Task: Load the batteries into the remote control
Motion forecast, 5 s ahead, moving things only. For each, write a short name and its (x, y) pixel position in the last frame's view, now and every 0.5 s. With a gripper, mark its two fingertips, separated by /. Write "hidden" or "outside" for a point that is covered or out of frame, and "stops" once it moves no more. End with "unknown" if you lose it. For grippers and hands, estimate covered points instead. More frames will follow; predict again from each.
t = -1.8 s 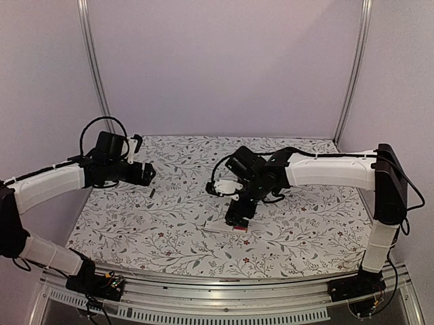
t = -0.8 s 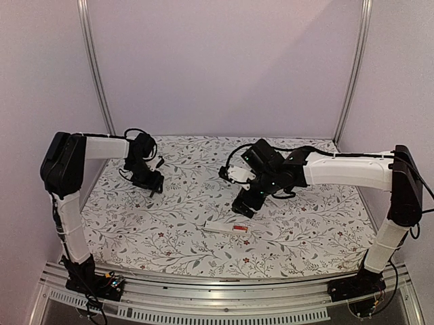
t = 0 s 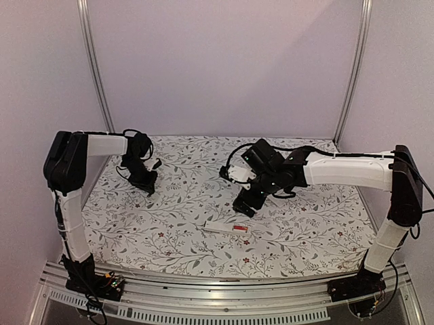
dark green battery: (150, 194) (151, 188) (184, 173) (218, 158) (228, 156) (232, 158) (237, 162) (241, 165) (241, 165) (240, 165) (237, 163)
robot's left gripper: (152, 192)/(153, 192) (154, 185)/(155, 185) (208, 157)/(209, 157) (222, 151)/(222, 152) (231, 155)/(231, 155) (233, 155)/(233, 156) (226, 151)/(237, 164) (233, 150)/(243, 156) (236, 159)/(242, 162) (239, 159)/(240, 160) (234, 158)/(234, 158)
robot's right gripper: (235, 209)/(249, 185) (237, 200)/(252, 178) (242, 165)/(254, 143) (244, 155)/(248, 142) (227, 165)/(228, 158) (228, 166)/(228, 164) (236, 166)/(237, 164) (239, 171)/(240, 169) (238, 171)/(239, 169) (239, 171)/(240, 169) (247, 175)/(253, 151)

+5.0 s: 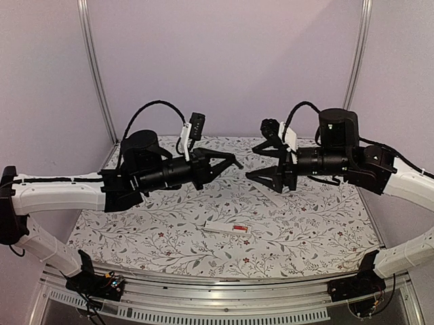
dark green battery: (237, 163) (235, 149) (236, 147) (237, 148) (237, 147) (236, 143) (237, 147) (236, 153) (239, 164) (239, 162) (239, 160)
robot's left gripper: (234, 158)/(234, 158) (226, 141)/(226, 142) (228, 142)/(228, 143) (229, 142)/(229, 144) (229, 142)/(229, 143) (218, 130)/(230, 150) (220, 151)/(227, 178) (220, 142)/(226, 168) (215, 134)/(222, 165) (229, 145)/(231, 168) (233, 153)/(234, 165)
robot's right gripper: (247, 175)/(253, 151) (258, 149)/(259, 123) (247, 152)/(245, 133) (243, 151)/(242, 139) (241, 149)/(240, 147) (243, 140)/(243, 139) (246, 151)/(246, 150) (244, 155)/(244, 153) (248, 165)/(248, 164) (250, 163)/(250, 162) (249, 161)/(249, 160)

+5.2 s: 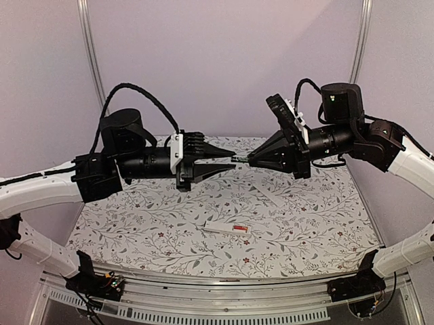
dark green battery: (239, 160) (240, 160) (229, 176) (232, 224) (237, 223) (236, 228) (238, 227) (243, 227) (240, 227) (236, 224) (236, 224)
robot's left gripper: (234, 154)/(235, 165) (238, 158)/(238, 160) (223, 176)/(224, 177) (228, 221)/(229, 222) (233, 221)/(233, 221) (232, 225)/(232, 225) (234, 224)/(235, 225) (241, 225)/(242, 225) (238, 227)/(243, 231) (236, 221)/(241, 226) (231, 214)/(233, 217)
robot's right gripper: (249, 161)/(249, 160) (249, 161)/(249, 160) (259, 163)/(268, 153) (262, 209)/(270, 210) (255, 222)/(259, 223) (252, 226)/(256, 227) (253, 228)/(255, 229) (252, 230)/(254, 231) (252, 230)/(254, 230) (251, 227)/(253, 227) (250, 223)/(252, 224)

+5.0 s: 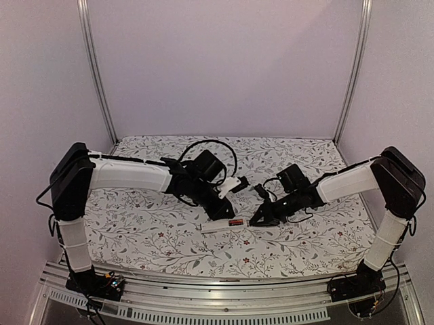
robot's left gripper: (231, 214)/(233, 217) (223, 221)/(223, 221) (228, 224)/(228, 224) (230, 224)/(230, 224) (233, 224)/(233, 224) (233, 224)/(233, 224) (235, 223)/(235, 223) (217, 192)/(224, 203) (199, 196)/(209, 210) (198, 195)/(209, 209) (182, 180)/(202, 200)
robot's right gripper: (250, 223)/(252, 224) (246, 217)/(249, 217) (246, 219)/(249, 220) (246, 218)/(248, 219) (247, 219)/(249, 220) (248, 222)/(250, 222) (251, 220)/(253, 221) (244, 209)/(244, 209) (238, 221)/(238, 221) (239, 216)/(239, 216) (254, 172)/(275, 166)

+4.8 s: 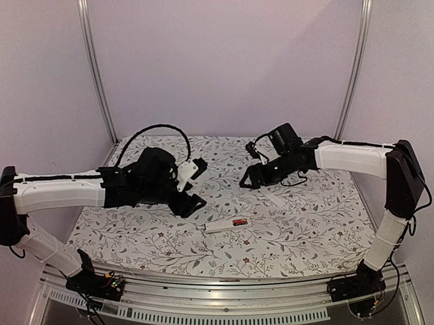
white battery cover: (269, 194) (269, 194) (269, 195) (275, 206) (278, 212) (278, 212) (278, 212) (276, 212) (267, 199) (257, 183) (244, 174)
robot's left gripper: (191, 187)/(205, 204) (176, 182)/(197, 200) (167, 184)/(188, 202) (164, 184)/(185, 202) (164, 184)/(185, 203) (165, 185)/(185, 203) (166, 186)/(186, 204) (166, 186)/(186, 205) (167, 187)/(187, 205) (191, 175)/(212, 187) (226, 163)/(244, 170)
robot's right gripper: (242, 184)/(254, 182) (255, 181)/(271, 175) (253, 191)/(265, 185) (260, 195)/(266, 192) (267, 207)/(276, 202) (266, 195)/(270, 193) (266, 199)/(268, 198) (265, 197)/(266, 197) (265, 190)/(265, 190) (254, 163)/(254, 163) (235, 143)/(235, 143)

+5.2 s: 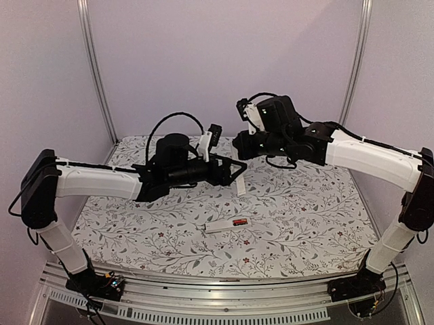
white battery cover: (239, 171) (237, 168) (232, 165) (233, 164) (233, 168) (235, 155) (239, 140) (239, 139) (239, 139) (238, 143) (235, 141)
robot's left gripper: (231, 161)/(246, 167) (238, 162)/(241, 163) (236, 160)/(236, 160) (238, 163)/(238, 163) (239, 168)/(239, 168) (229, 147)/(242, 173) (221, 143)/(244, 163) (231, 146)/(245, 158) (233, 148)/(240, 153) (234, 153)/(240, 159) (234, 152)/(237, 162)
robot's right gripper: (234, 143)/(234, 143) (233, 139)/(233, 139) (227, 139)/(241, 131) (236, 148)/(238, 131) (232, 155)/(232, 150) (232, 143)/(232, 143) (241, 128)/(242, 128) (240, 130)/(241, 130) (240, 130)/(240, 130) (227, 132)/(247, 128) (265, 160)/(261, 117)

